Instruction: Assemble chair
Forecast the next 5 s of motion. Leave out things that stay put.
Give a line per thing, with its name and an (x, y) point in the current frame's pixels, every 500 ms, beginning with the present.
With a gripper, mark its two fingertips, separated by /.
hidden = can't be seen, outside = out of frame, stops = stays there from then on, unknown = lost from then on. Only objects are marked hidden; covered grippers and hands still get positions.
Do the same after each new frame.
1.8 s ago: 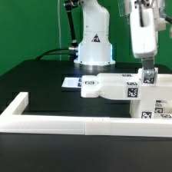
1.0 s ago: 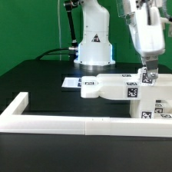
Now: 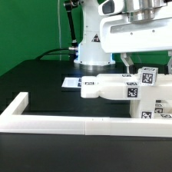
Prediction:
gripper: (136, 73)/(165, 74) (133, 74)/(166, 73) (142, 74)/(156, 73) (143, 73)/(155, 74) (145, 73)/(153, 74) (148, 73)/(151, 75) (147, 73)/(146, 75) (148, 72)/(146, 76) (150, 60)/(159, 63) (150, 56)/(161, 57) (149, 54)/(166, 56)

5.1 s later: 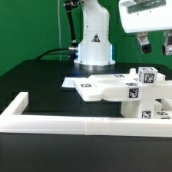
gripper: (148, 53)/(167, 55) (142, 52)/(164, 51) (139, 52)/(165, 51) (133, 50)/(158, 49) (131, 51)/(155, 51) (130, 52)/(152, 52) (132, 59)/(155, 60) (135, 65)/(158, 66) (134, 69)/(157, 69) (130, 75)/(153, 75) (128, 79)/(151, 80)

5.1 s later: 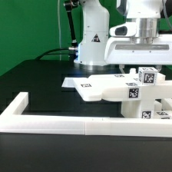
white tagged cube nut: hidden hidden hidden hidden hidden (140, 63) (140, 63) (136, 57) (133, 55) (133, 57) (133, 59)
gripper: (128, 80)/(151, 80) (124, 87)/(146, 87) (126, 91)/(148, 92) (131, 92)/(142, 93) (132, 92)/(141, 92) (134, 74)/(144, 74) (135, 63)/(145, 63) (131, 57)/(142, 57) (126, 56)/(138, 55) (126, 58)/(138, 57) (126, 59)/(138, 58)

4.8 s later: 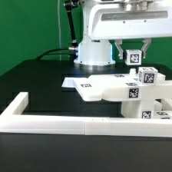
white tagged cube nut: (134, 57) (133, 61) (134, 63) (135, 65) (137, 66) (137, 67) (136, 66) (135, 66) (135, 66) (135, 66) (137, 66)
gripper: (126, 58)/(138, 58) (126, 61)/(138, 61) (125, 63)/(137, 63) (129, 67)/(141, 66) (129, 67)/(141, 67) (129, 67)/(141, 67) (129, 67)/(141, 67) (130, 67)/(143, 67) (133, 66)/(144, 68) (136, 66)/(144, 68) (139, 66)/(145, 68)

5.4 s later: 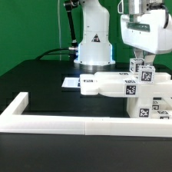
gripper: (142, 66)/(147, 68) (136, 65)/(154, 69) (131, 66)/(158, 68) (129, 67)/(157, 67) (125, 68)/(153, 66) (133, 68)/(145, 67) (135, 68)/(146, 68) (135, 68)/(145, 69) (137, 68)/(143, 69) (138, 67)/(142, 70) (135, 67)/(149, 71)

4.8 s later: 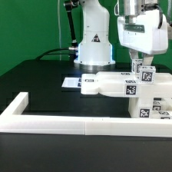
gripper: (137, 67)/(145, 70) (133, 67)/(155, 70) (130, 68)/(157, 69) (127, 69)/(156, 68) (135, 69)/(146, 68) (134, 69)/(146, 69) (136, 69)/(145, 70) (138, 69)/(143, 70) (140, 69)/(141, 71) (140, 68)/(142, 72) (136, 67)/(151, 71)

